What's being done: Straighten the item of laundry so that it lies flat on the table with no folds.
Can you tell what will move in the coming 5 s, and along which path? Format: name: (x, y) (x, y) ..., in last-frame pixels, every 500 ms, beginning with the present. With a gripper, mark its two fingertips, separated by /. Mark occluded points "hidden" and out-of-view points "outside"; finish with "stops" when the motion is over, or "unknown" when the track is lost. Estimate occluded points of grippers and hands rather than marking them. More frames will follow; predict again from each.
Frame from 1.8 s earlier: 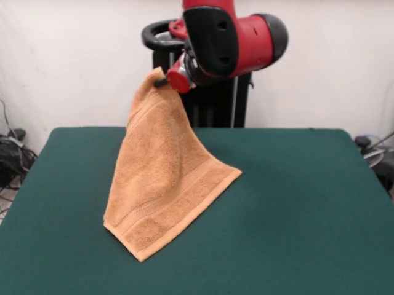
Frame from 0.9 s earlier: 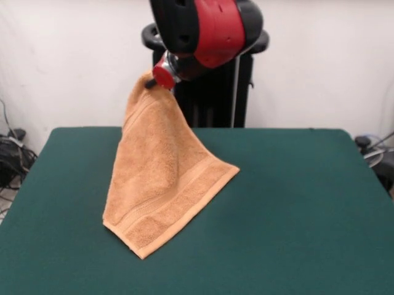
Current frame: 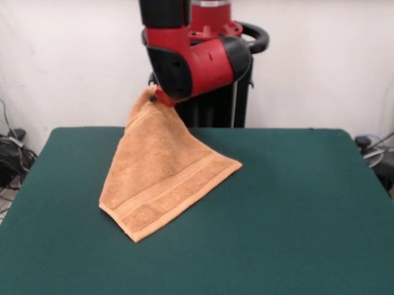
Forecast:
gripper: (156, 94)/(156, 94) (157, 106)/(157, 106) (163, 103)/(155, 113) (163, 104)/(156, 114) (167, 114)/(158, 124) (175, 132)/(166, 140) (186, 129)/(175, 137) (209, 142)/(201, 150) (207, 138)/(199, 145) (187, 129)/(179, 136) (187, 132)/(179, 138)

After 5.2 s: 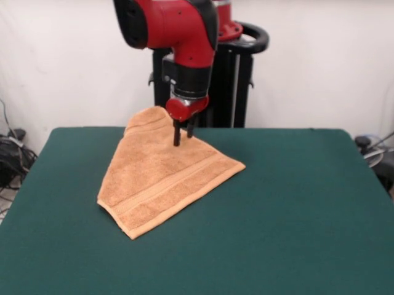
orange towel: (159, 170) (159, 170) (159, 170) (159, 170) (159, 170) (159, 170) (162, 172) (172, 174) (182, 176) (185, 179) (185, 179)
gripper: (189, 135)/(181, 141) (191, 139)/(186, 143) (190, 141)/(190, 141) (190, 142)/(190, 142) (187, 148)/(187, 148) (186, 149)/(186, 149) (189, 150)/(189, 150) (209, 157)/(209, 157) (224, 162)/(224, 162) (227, 166)/(227, 166) (237, 180)/(237, 180)

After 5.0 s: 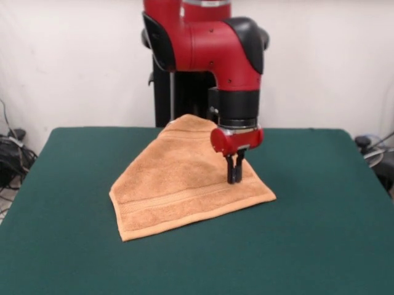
gripper: (238, 181)/(238, 181) (243, 188)/(243, 188) (241, 184)/(241, 184) (237, 169)/(237, 169) (234, 171)/(234, 171) stops

